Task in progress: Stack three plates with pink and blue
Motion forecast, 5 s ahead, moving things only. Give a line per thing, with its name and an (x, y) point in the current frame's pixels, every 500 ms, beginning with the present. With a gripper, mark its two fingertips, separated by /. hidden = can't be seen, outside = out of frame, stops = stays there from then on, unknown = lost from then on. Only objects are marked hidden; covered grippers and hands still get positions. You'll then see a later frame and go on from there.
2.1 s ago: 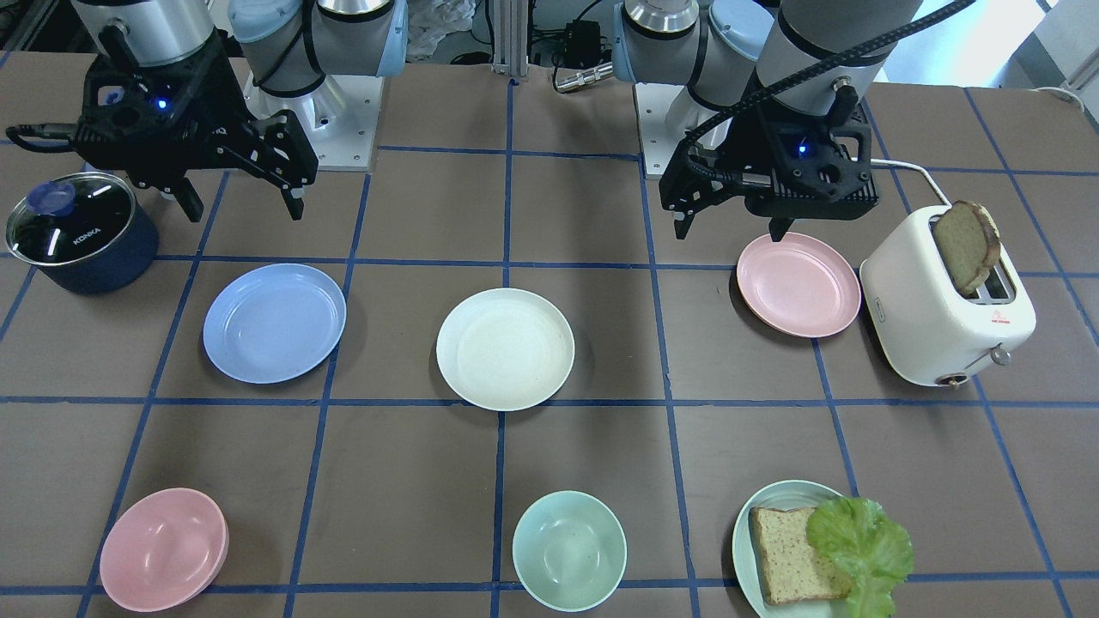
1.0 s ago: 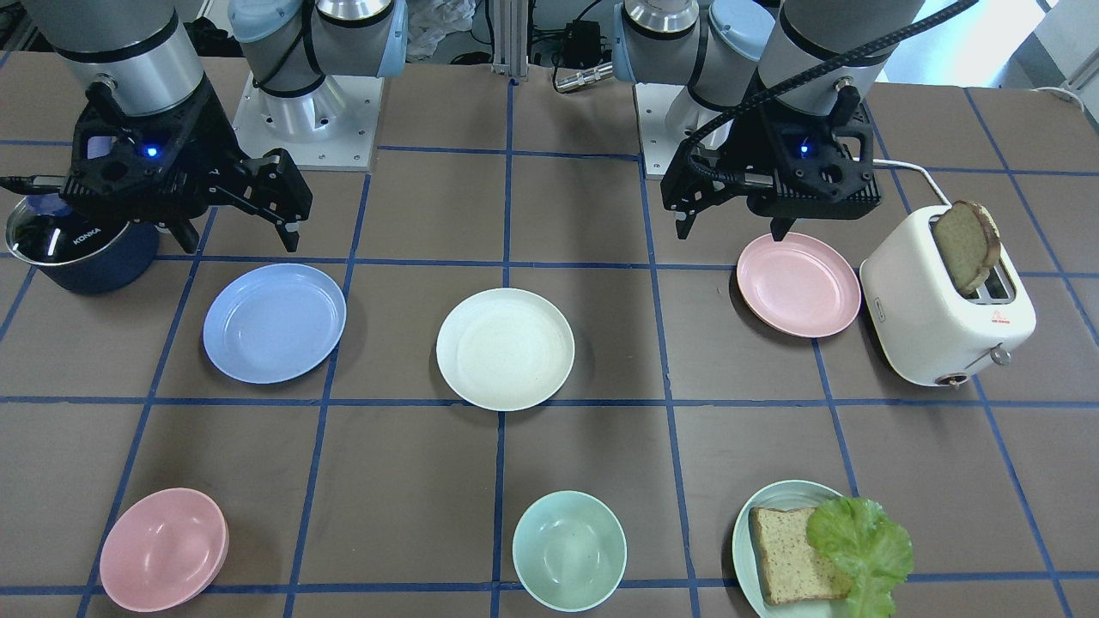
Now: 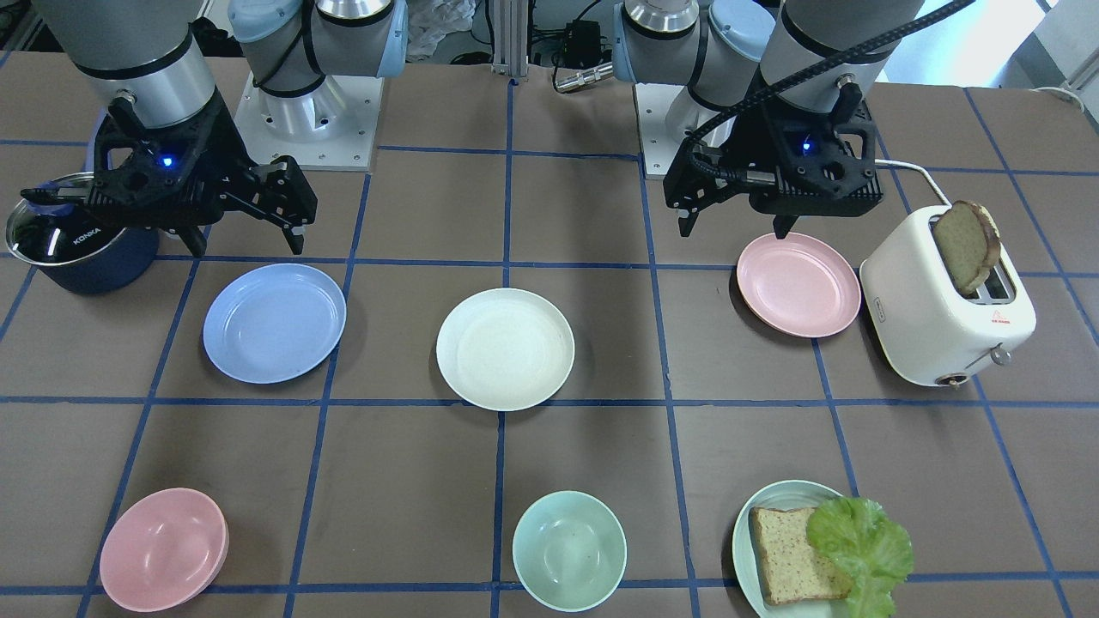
blue plate: (275, 323) (275, 323) (275, 323) (275, 323) (275, 323) (277, 323) (279, 322) (282, 321) (278, 321) (251, 328) (234, 334)
pink plate: (799, 285) (799, 285) (799, 285) (799, 285) (799, 285) (799, 285) (796, 290) (783, 317) (747, 338) (646, 345) (569, 350)
robot's left gripper: (773, 232)/(687, 230) (770, 229)/(684, 227) (755, 247)/(683, 249) (776, 276)/(715, 279) (791, 288)/(735, 292) (770, 291)/(719, 296) (747, 297)/(734, 298) (738, 309)/(734, 309) (703, 330)/(700, 330) (592, 341)/(588, 341) (485, 329)/(482, 329)
robot's right gripper: (297, 248)/(208, 251) (263, 257)/(177, 256) (222, 288)/(148, 284) (234, 312)/(171, 311) (246, 318)/(197, 321) (245, 317)/(210, 319) (245, 315)/(214, 318) (231, 316)/(228, 316) (220, 319)/(217, 320) (184, 323)/(181, 323) (155, 327)/(152, 327)

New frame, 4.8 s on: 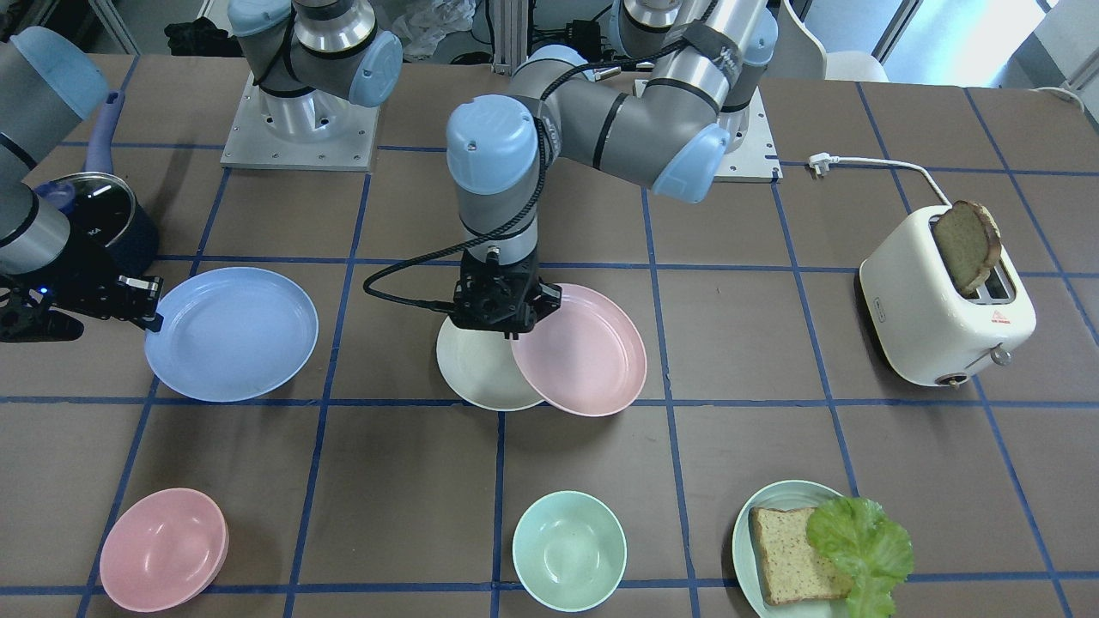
blue plate: (232, 333) (239, 336) (245, 338) (268, 341) (344, 345) (429, 335) (479, 332) (489, 338) (499, 344) stops
pink plate: (577, 350) (552, 350) (526, 349) (507, 348) (507, 348) (507, 348) (507, 348) hidden hidden hidden hidden
robot's left gripper: (515, 335)/(511, 335) (456, 326)/(452, 325) (459, 328)/(440, 328) (496, 330)/(432, 327) (616, 326)/(540, 323) (713, 263)/(633, 261) (743, 226)/(661, 226) (765, 226)/(684, 231) stops
robot's right gripper: (160, 326)/(157, 326) (160, 328)/(157, 328) (167, 328)/(164, 328) (189, 329)/(186, 329) (277, 329)/(274, 329) (377, 316)/(374, 316) (419, 314)/(417, 314) (431, 318)/(428, 318) (437, 320)/(434, 320) (438, 329)/(407, 327) (360, 336)/(290, 328)

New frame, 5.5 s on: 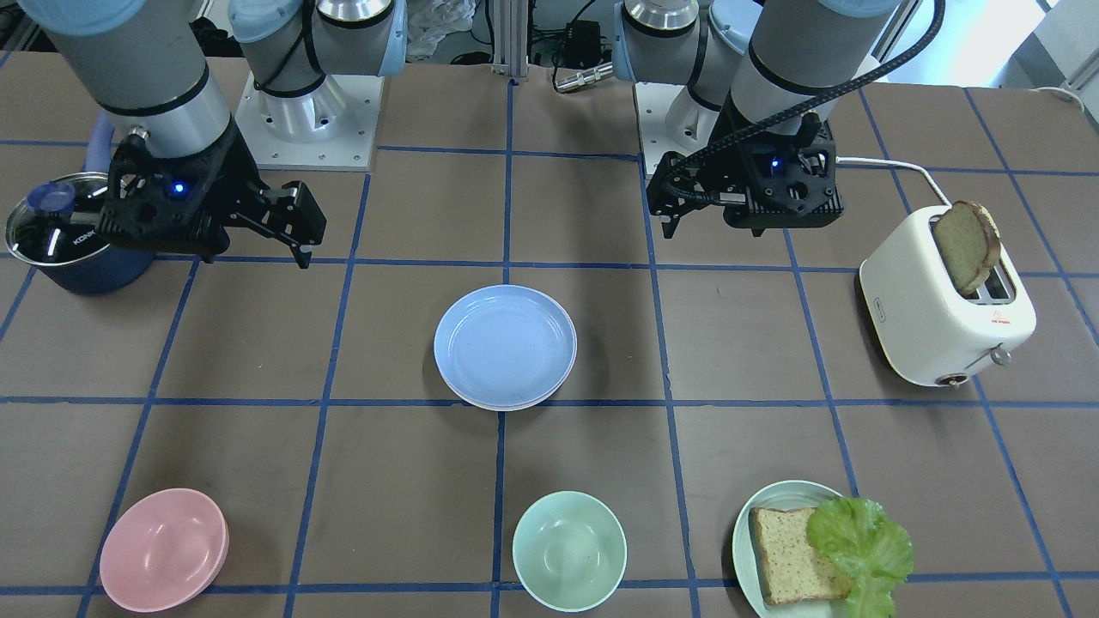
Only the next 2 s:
robot's right gripper: (304, 263)/(219, 258) (292, 234)/(201, 236) (289, 231)/(197, 232) stops

